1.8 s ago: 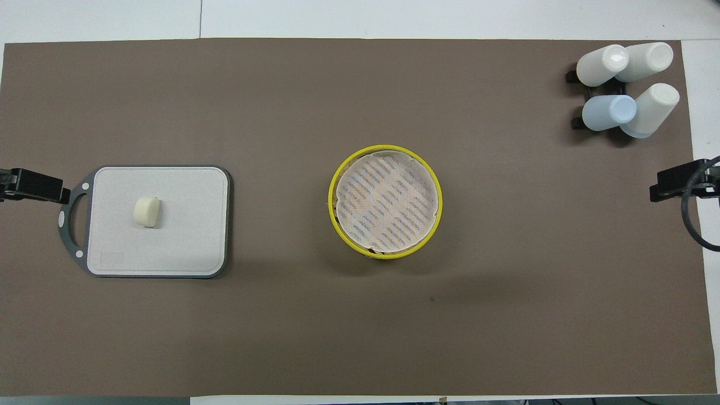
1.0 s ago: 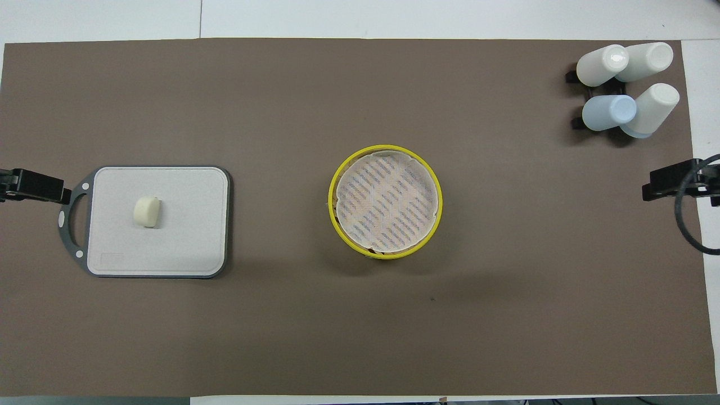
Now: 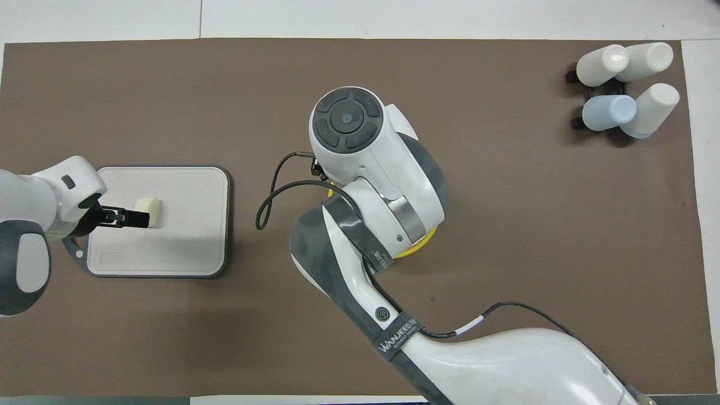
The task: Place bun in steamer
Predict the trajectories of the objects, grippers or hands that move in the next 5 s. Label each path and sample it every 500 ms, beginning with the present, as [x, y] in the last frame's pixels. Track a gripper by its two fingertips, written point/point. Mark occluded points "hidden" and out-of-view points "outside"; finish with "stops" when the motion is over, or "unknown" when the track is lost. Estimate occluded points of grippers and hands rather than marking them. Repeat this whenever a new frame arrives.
pale cream bun: [146, 211] [146, 211] [146, 211] [147, 212] [146, 208] [168, 173] hidden hidden hidden hidden [371, 190]
yellow-rimmed steamer lid: [386, 201] [386, 201] [386, 201] [386, 201] [386, 201] [455, 174] [538, 150] [587, 139] [589, 140] [568, 144] [452, 164]
robot's left gripper: [149, 218]/[106, 214] [172, 210]/[134, 204] [170, 213]/[133, 208] [159, 213]/[146, 211] [153, 195]/[141, 194] [184, 156]/[170, 157] [318, 162]/[306, 165] [378, 188]/[365, 190] [390, 187]/[360, 194] [364, 173]/[321, 183] [169, 150]/[117, 159]
robot's right gripper: [382, 183]/[336, 175] [352, 192]/[307, 184] [348, 202]/[307, 200] [344, 204]/[318, 203] [334, 200]/[330, 200] [394, 174]/[390, 174] [495, 163]/[491, 164] [531, 158]/[527, 159] [528, 159]/[523, 160] [527, 158]/[523, 158] [405, 164]/[400, 164]

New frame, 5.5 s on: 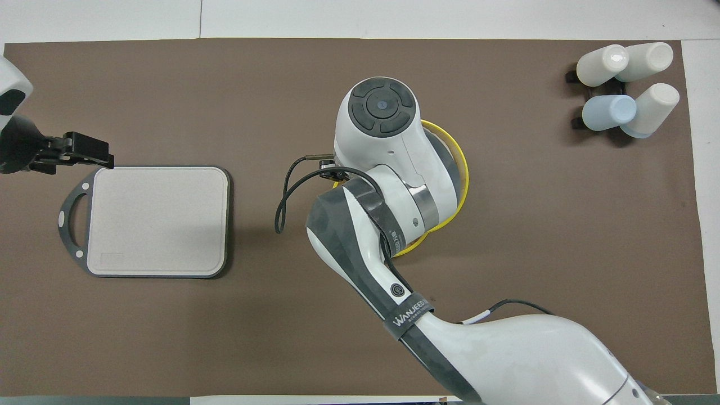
yellow-rimmed steamer lid: [409, 177] [381, 199] stops
robot's left gripper: [93, 171]/[38, 177] [80, 184]/[22, 189] [59, 196]/[1, 200] [66, 192]/[8, 195] [65, 189]/[6, 190] [61, 188]/[1, 189] [67, 190]/[6, 190] [69, 199]/[10, 199] [70, 204]/[11, 204] stops
robot's right gripper: [354, 180]/[350, 180] [327, 201]/[323, 201] [333, 200]/[329, 200] [333, 201]/[329, 201] [349, 196]/[321, 195] [517, 130]/[466, 124] [638, 156]/[581, 154] [680, 169]/[619, 167] [687, 174]/[626, 174] [714, 176]/[653, 172] outside/[664, 168]

